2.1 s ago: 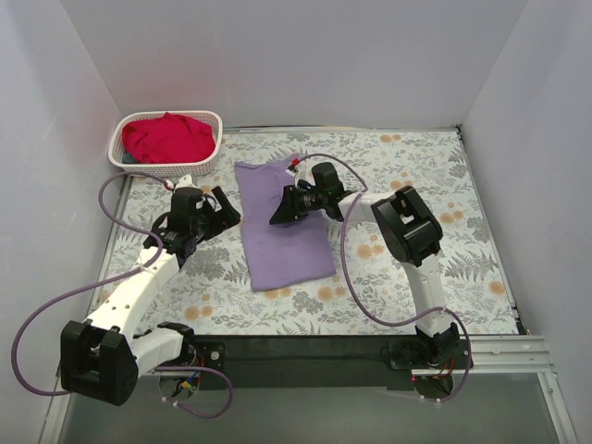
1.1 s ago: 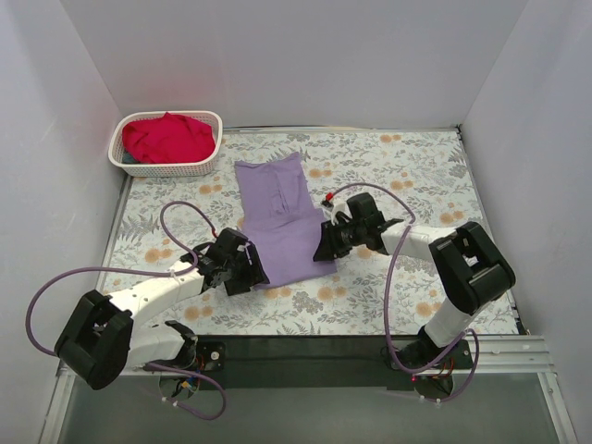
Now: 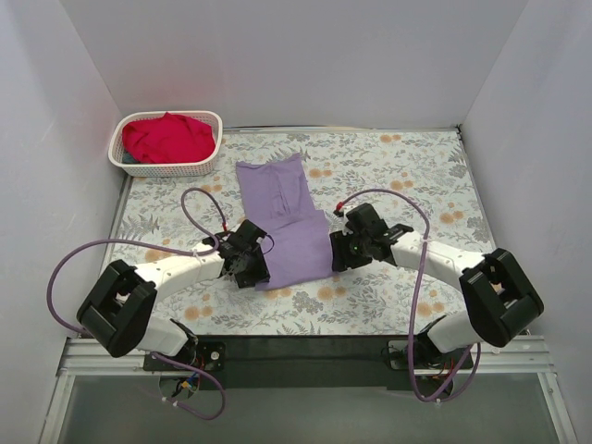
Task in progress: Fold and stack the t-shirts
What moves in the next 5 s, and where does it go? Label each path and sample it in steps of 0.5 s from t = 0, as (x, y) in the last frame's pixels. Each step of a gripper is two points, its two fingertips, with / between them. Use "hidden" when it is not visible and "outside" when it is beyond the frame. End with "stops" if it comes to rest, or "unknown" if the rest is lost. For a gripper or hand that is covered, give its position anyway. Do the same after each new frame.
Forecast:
purple t-shirt: (283, 225) (283, 225) (283, 225) (283, 225) (283, 229) (287, 249) (287, 264) (279, 245) (277, 236) stops
robot's left gripper: (261, 283)/(267, 275) (262, 285)/(269, 276) (263, 287)/(274, 275) (258, 292)/(268, 281) (269, 288)/(269, 287) (276, 341)/(276, 341) (261, 293)/(261, 293) (238, 238)/(239, 238) (242, 225)/(242, 225) stops
robot's right gripper: (334, 267)/(345, 264) (327, 271)/(336, 267) (326, 272)/(334, 269) (326, 272)/(332, 270) (327, 272)/(328, 272) (346, 319)/(346, 319) (335, 274)/(335, 274) (307, 215)/(307, 215) (305, 201)/(305, 201) (308, 203)/(308, 203) (307, 207)/(307, 207)

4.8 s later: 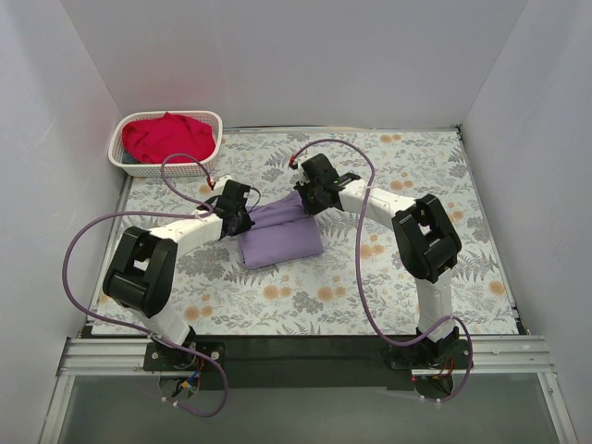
purple t-shirt: (279, 232) (279, 232) (278, 231) (278, 231) (278, 231) (277, 231) (274, 227) (272, 224) stops
robot's left gripper: (246, 224)/(246, 224) (244, 221)/(244, 221) (242, 223)/(243, 221) (231, 223)/(238, 206) (254, 229)/(256, 227) (246, 216)/(247, 213) (236, 205)/(238, 199) (239, 197)/(242, 189) (245, 196)/(247, 189) (245, 200)/(247, 190) (248, 237)/(249, 235)
robot's right gripper: (308, 209)/(308, 209) (307, 206)/(307, 206) (304, 209)/(307, 207) (302, 196)/(310, 192) (303, 207)/(308, 204) (296, 208)/(301, 205) (290, 188)/(297, 185) (286, 191)/(292, 190) (289, 189)/(293, 189) (300, 186)/(305, 187) (281, 227)/(285, 227)

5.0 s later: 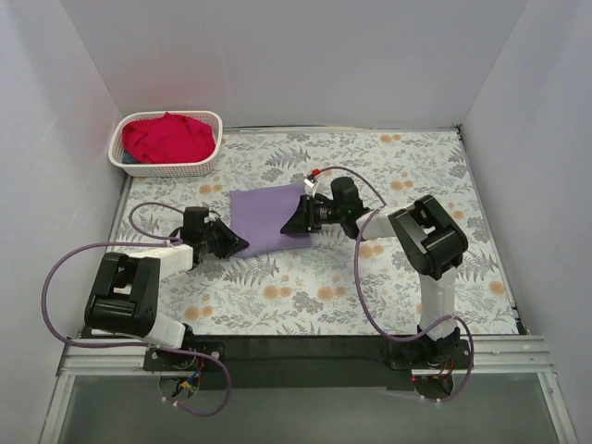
robot's left gripper: (248, 241)/(248, 239) (236, 243)/(236, 242) (242, 244)/(242, 244) (235, 243)/(235, 242) (237, 189)/(238, 188) (239, 197)/(239, 195) (249, 198)/(255, 183) (290, 237)/(306, 229) (305, 247)/(318, 242) (315, 247)/(318, 246) (310, 244)/(310, 244)
robot's right gripper: (282, 230)/(285, 230) (296, 238)/(300, 238) (257, 235)/(259, 235) (272, 238)/(274, 239) (286, 180)/(288, 181) (295, 191)/(298, 193) (314, 186)/(324, 189) (345, 221)/(365, 223) (350, 248)/(370, 250) (348, 245)/(367, 247) (339, 244)/(355, 250)

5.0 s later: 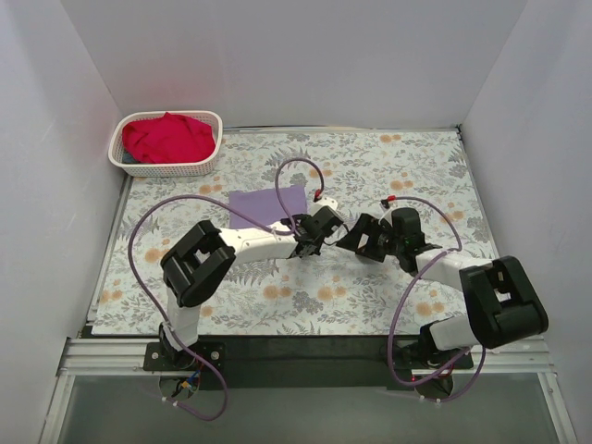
purple t-shirt: (270, 223) (270, 223) (270, 223) (270, 223) (281, 213) (370, 170) (409, 156) (412, 156) (415, 155) (417, 153) (419, 149)
robot's left gripper: (310, 244)/(310, 244) (306, 238)/(306, 238) (303, 234)/(303, 234) (303, 236)/(305, 235) (255, 211)/(277, 189) (218, 229)/(236, 205) (214, 231)/(233, 207) (214, 231)/(233, 207) (213, 225)/(231, 201) stops
robot's right gripper: (339, 243)/(355, 250) (310, 223)/(321, 233) (297, 220)/(305, 234) (290, 223)/(294, 229) (307, 214)/(307, 214) (395, 172)/(395, 172) (436, 156)/(437, 156) (444, 160)/(459, 161) (427, 161)/(440, 167) (402, 180)/(408, 187) (401, 165)/(405, 171)

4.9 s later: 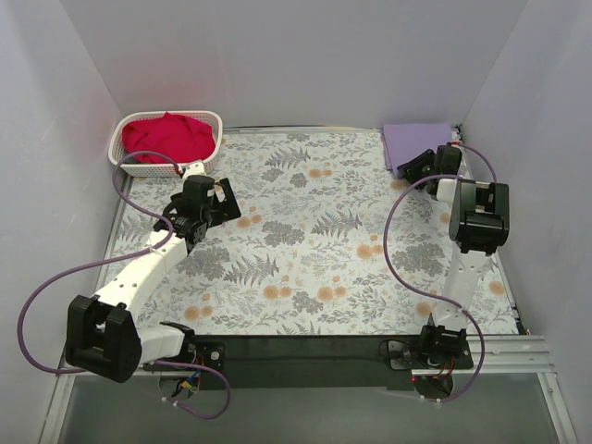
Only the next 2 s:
robot's left gripper: (213, 223)/(231, 198) (213, 223)/(231, 199) (208, 214)/(224, 188) (161, 211)/(168, 183) (154, 243)/(158, 223)
robot's right gripper: (401, 167)/(405, 173) (407, 172)/(413, 180) (433, 165)/(447, 173) (458, 171)/(496, 180) (439, 218)/(478, 224)

